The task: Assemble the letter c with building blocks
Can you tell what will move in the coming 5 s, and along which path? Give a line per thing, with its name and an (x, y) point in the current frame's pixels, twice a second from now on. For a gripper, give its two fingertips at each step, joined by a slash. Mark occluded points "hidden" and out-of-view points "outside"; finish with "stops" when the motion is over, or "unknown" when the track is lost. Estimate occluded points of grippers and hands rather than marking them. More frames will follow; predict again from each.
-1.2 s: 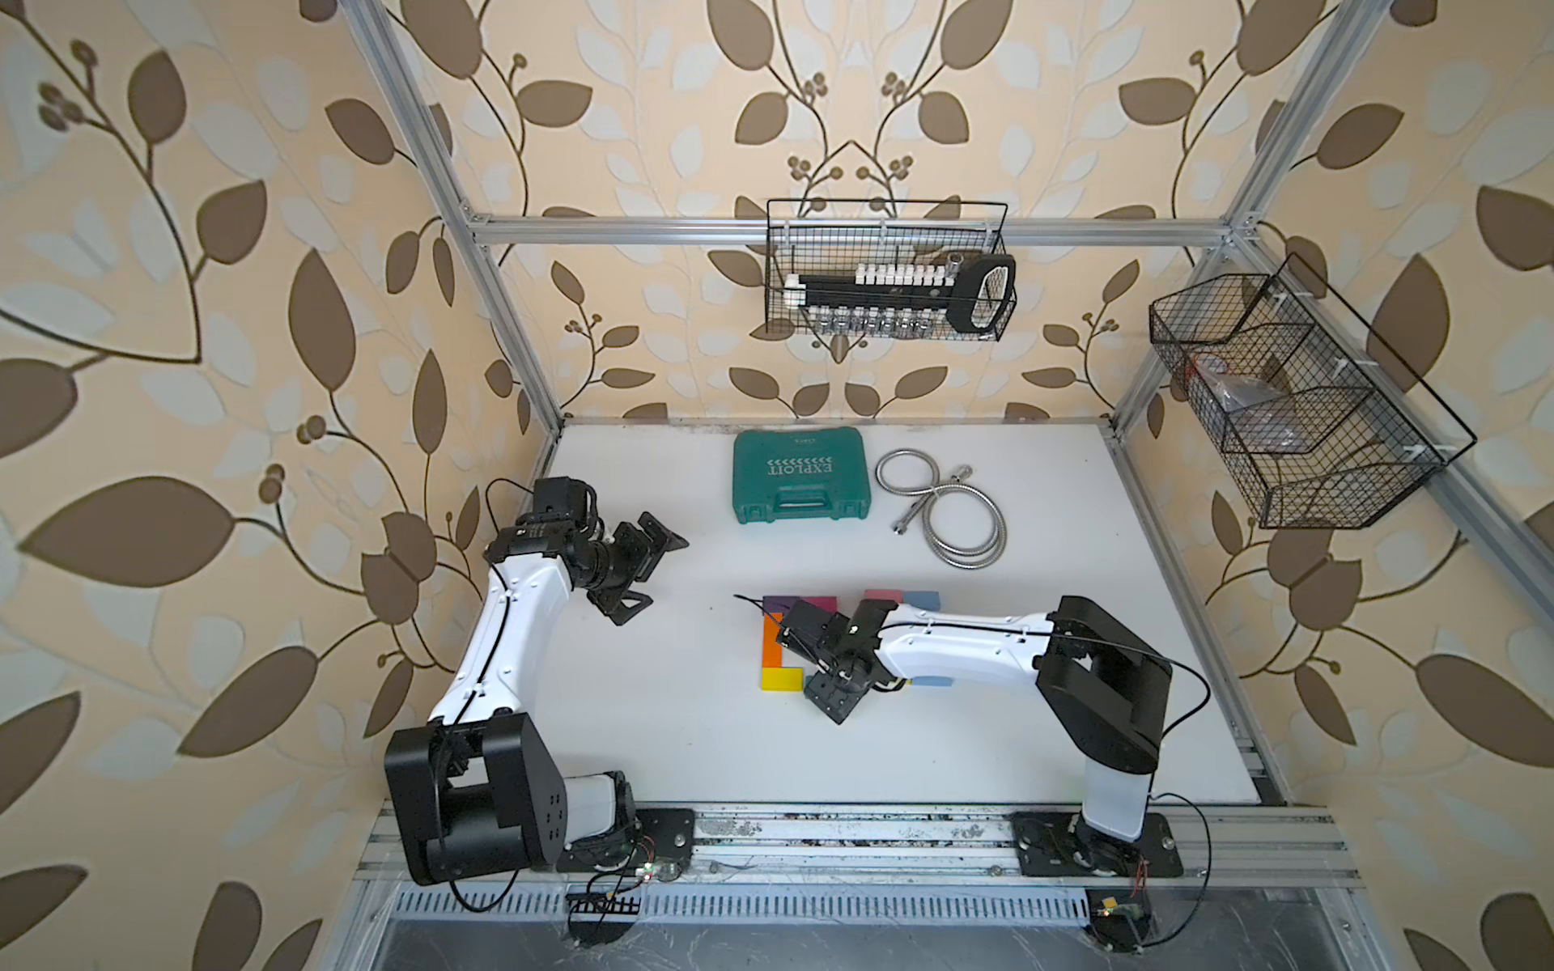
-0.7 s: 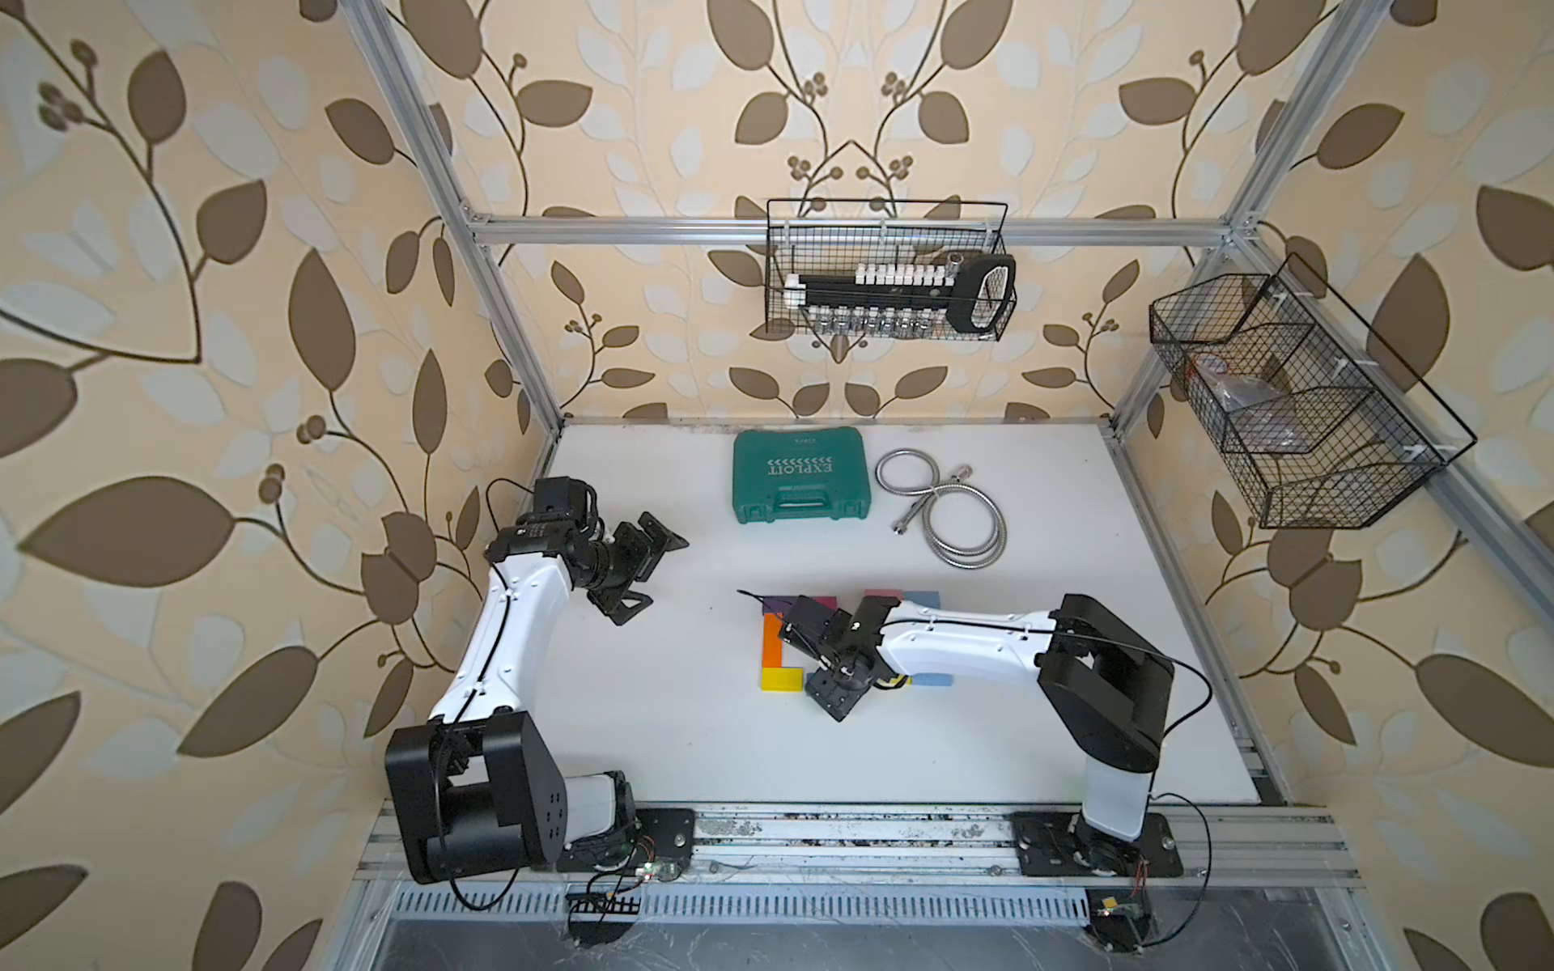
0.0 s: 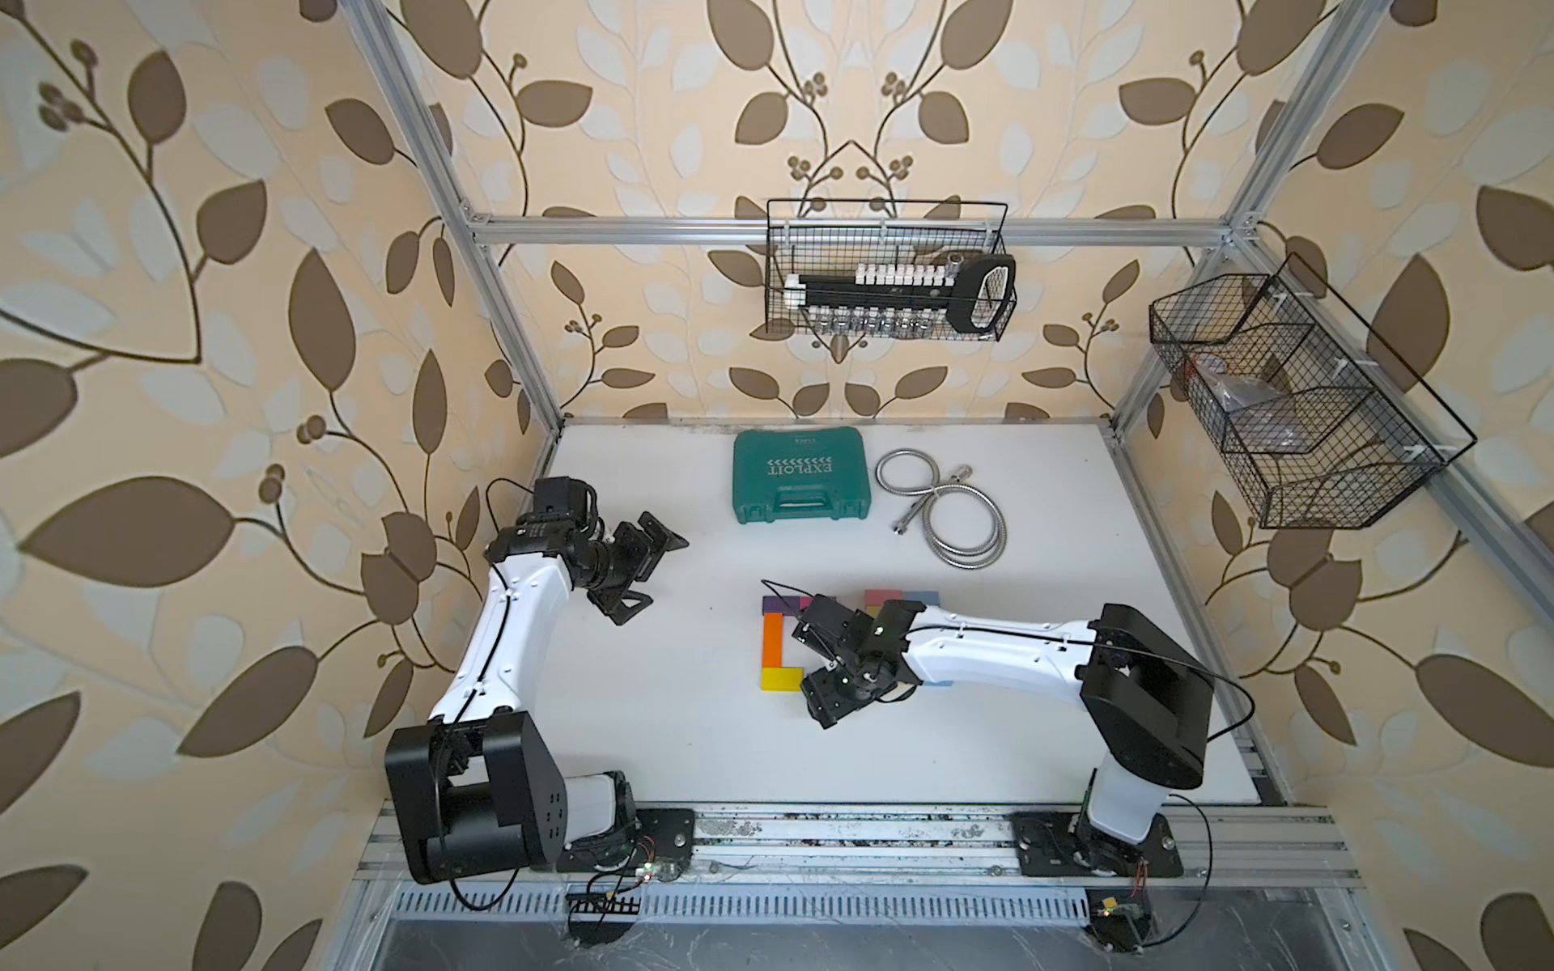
robot's right gripper: (814, 712)/(854, 690) (805, 718)/(846, 699) (805, 713)/(845, 695) (804, 708)/(845, 691) (813, 701)/(854, 681) (833, 692)/(868, 659) (827, 700)/(859, 664) (829, 699)/(860, 663) (830, 695)/(861, 661) (817, 694)/(852, 663) (814, 712)/(852, 685)

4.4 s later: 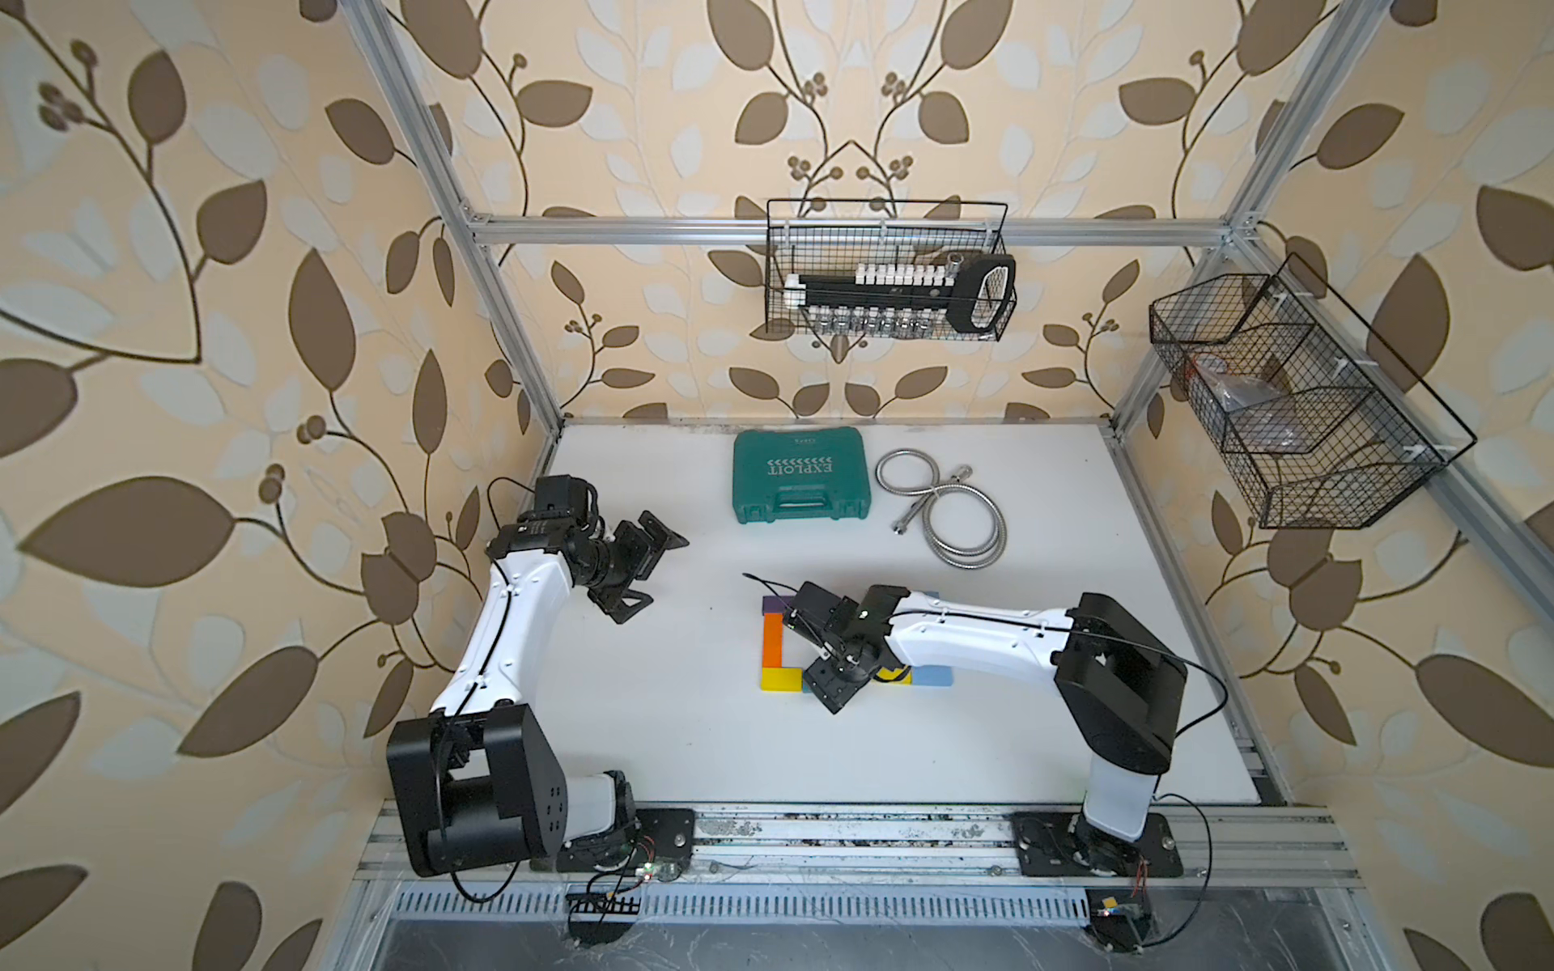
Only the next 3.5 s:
robot's left gripper: (652, 596)/(686, 542) (653, 596)/(685, 542) (653, 596)/(685, 542) (653, 596)/(685, 542) (653, 596)/(685, 542) (649, 541)/(693, 497) (599, 549)/(661, 523) (614, 575)/(675, 566)
robot's right gripper: (823, 694)/(856, 661) (813, 710)/(852, 683) (808, 712)/(847, 686) (805, 712)/(844, 687) (807, 708)/(846, 683) (890, 580)/(946, 569) (1043, 541)/(1115, 547) (1029, 556)/(1092, 564)

